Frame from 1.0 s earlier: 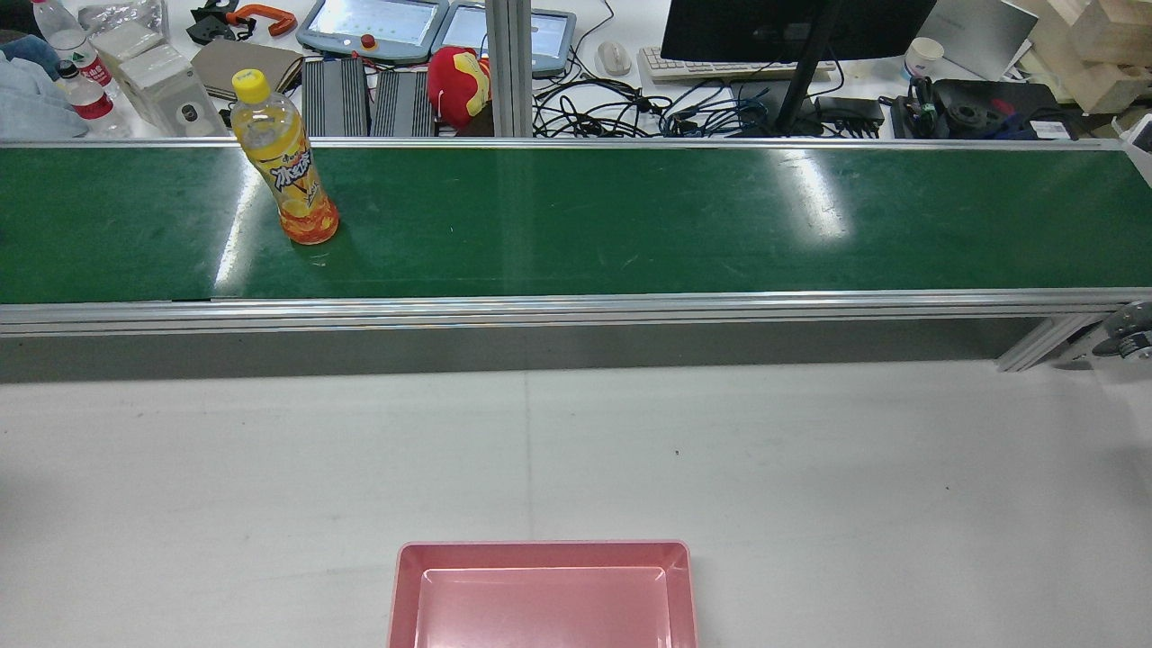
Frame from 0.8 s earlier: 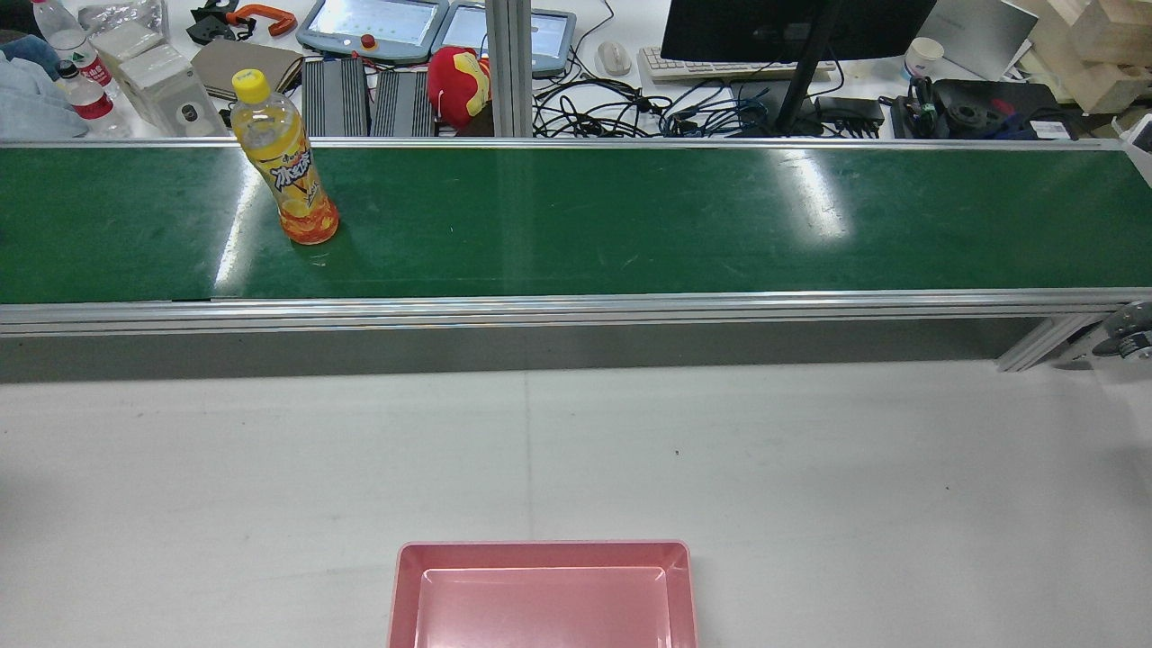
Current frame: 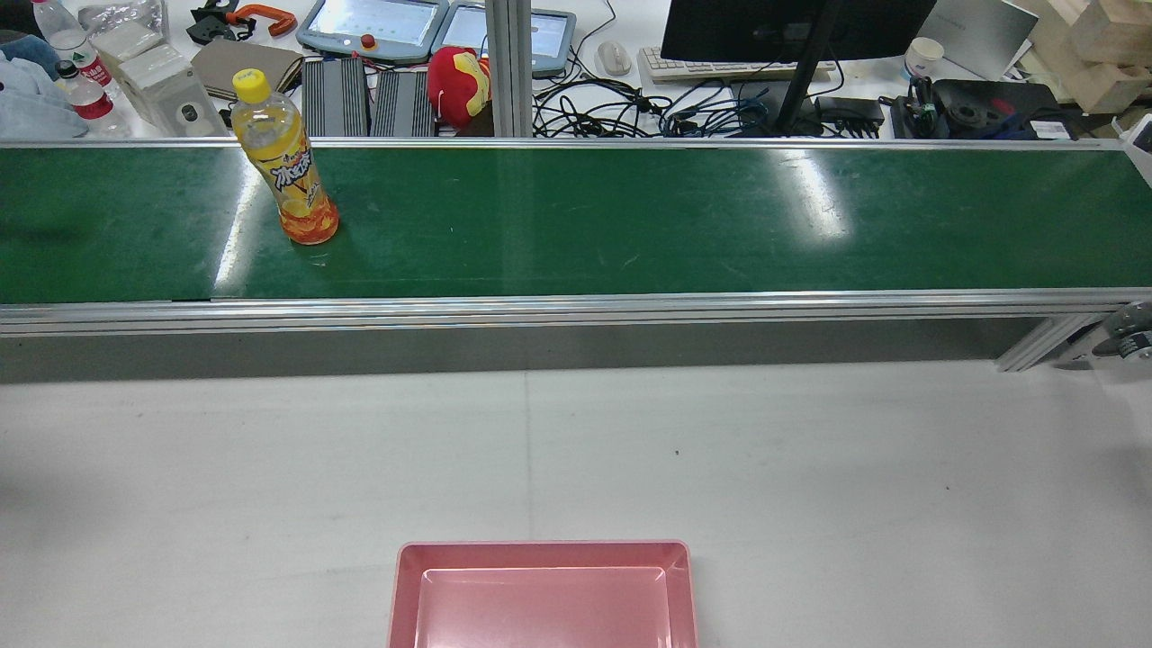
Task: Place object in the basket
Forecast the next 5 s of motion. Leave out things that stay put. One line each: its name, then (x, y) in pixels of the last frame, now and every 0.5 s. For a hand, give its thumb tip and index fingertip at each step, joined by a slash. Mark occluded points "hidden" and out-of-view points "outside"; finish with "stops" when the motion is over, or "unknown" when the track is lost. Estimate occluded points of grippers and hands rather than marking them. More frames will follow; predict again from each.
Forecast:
orange drink bottle with yellow cap: (284, 160) (284, 160) (284, 160) (284, 160) (284, 160) (284, 160) (286, 162) (265, 175) (308, 211) (374, 322) (447, 458)
five-fingered robot hand: outside (67, 182)/(95, 49) (151, 196)/(187, 65) (192, 205)/(227, 74) (234, 206)/(268, 79) (277, 202)/(310, 79) (315, 196)/(342, 85) (288, 182)/(319, 126) (330, 219)/(369, 165) (402, 335)/(456, 267) (484, 477)/(554, 390)

